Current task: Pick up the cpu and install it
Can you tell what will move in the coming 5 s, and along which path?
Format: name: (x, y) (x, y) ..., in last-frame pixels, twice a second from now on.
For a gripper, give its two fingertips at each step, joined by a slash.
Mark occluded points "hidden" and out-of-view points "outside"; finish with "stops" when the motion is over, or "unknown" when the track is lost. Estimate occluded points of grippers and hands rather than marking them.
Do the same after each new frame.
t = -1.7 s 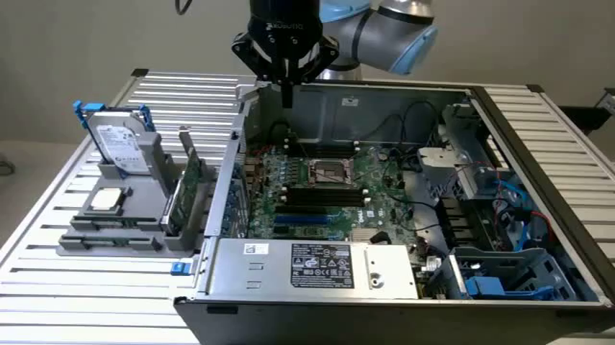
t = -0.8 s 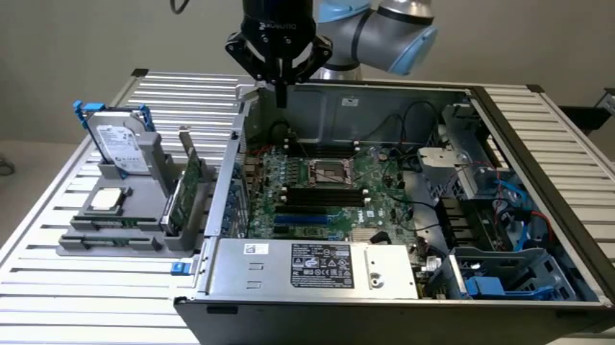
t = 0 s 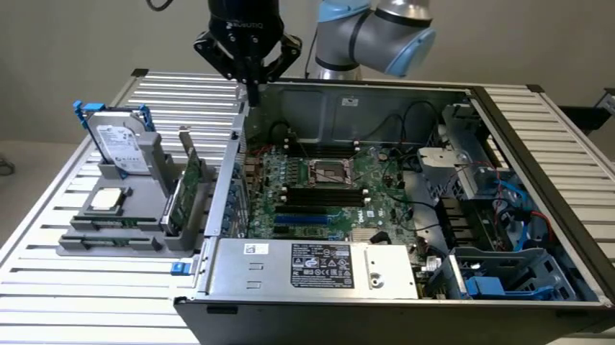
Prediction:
gripper: (256, 104)/(256, 104) (239, 103)/(239, 103) (223, 102)/(223, 102) (208, 103)/(207, 103) (192, 104)/(191, 104) (176, 105)/(176, 105) (161, 106)/(161, 106) (146, 106)/(146, 106) (131, 107)/(131, 107) (117, 109)/(116, 109) (102, 110)/(102, 110)

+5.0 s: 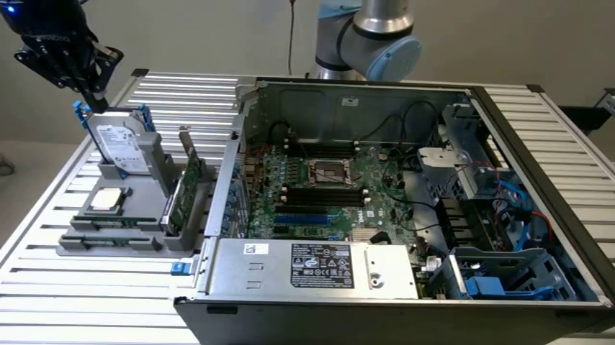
gripper: (102, 110)/(102, 110) (87, 112)/(87, 112) (77, 113)/(77, 113) (77, 113)/(77, 113) (77, 113)/(77, 113) (77, 113)/(76, 113) (84, 113)/(69, 112) (88, 114)/(62, 112) (89, 120)/(60, 118) (90, 128)/(56, 125) (91, 137)/(53, 134)

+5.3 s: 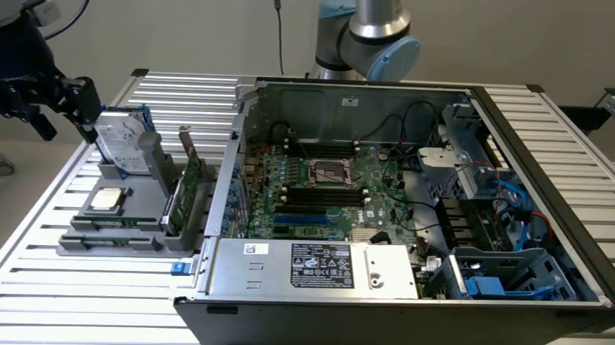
gripper: (92, 140)/(54, 138) (95, 145)/(56, 143) (97, 149)/(59, 148) (100, 153)/(62, 152) (102, 157)/(65, 156) (104, 162)/(66, 160) (105, 166)/(68, 165) (109, 170)/(73, 169) (112, 175)/(76, 173) (113, 179)/(78, 178) (115, 183)/(80, 182)

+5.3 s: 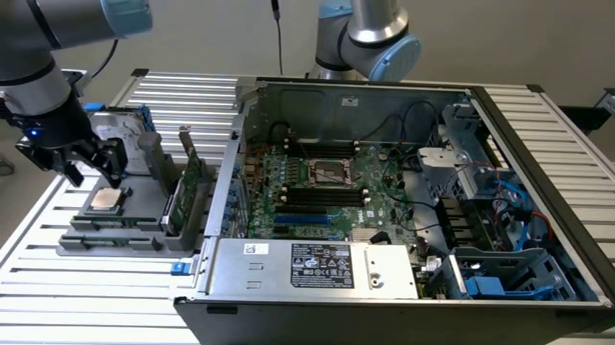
gripper: (116, 186)/(81, 184) (118, 189)/(83, 187) (120, 192)/(85, 191) (122, 194)/(84, 192) (122, 194)/(83, 192) (122, 195)/(83, 193) (122, 197)/(84, 194) (123, 199)/(85, 197) stops

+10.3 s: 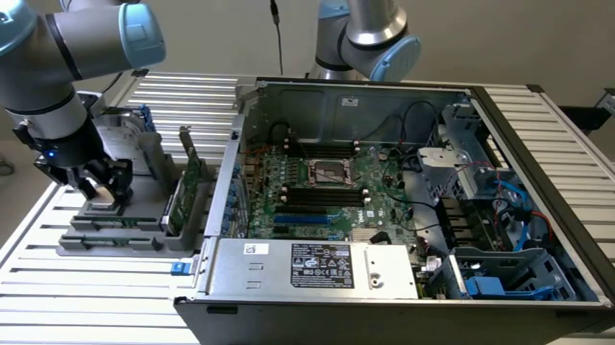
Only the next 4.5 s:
silver square CPU: (104, 196) (100, 190) (96, 183) (93, 176) (93, 167) (94, 158) (96, 149) (98, 138) (102, 129) (108, 120)
gripper: (119, 199)/(93, 197) (116, 194)/(89, 192) (112, 187)/(85, 185) (110, 180)/(83, 177) (112, 172)/(84, 169) (113, 163)/(84, 160) (115, 153)/(84, 150) (118, 142)/(87, 139) (124, 131)/(92, 128) (130, 123)/(97, 120)

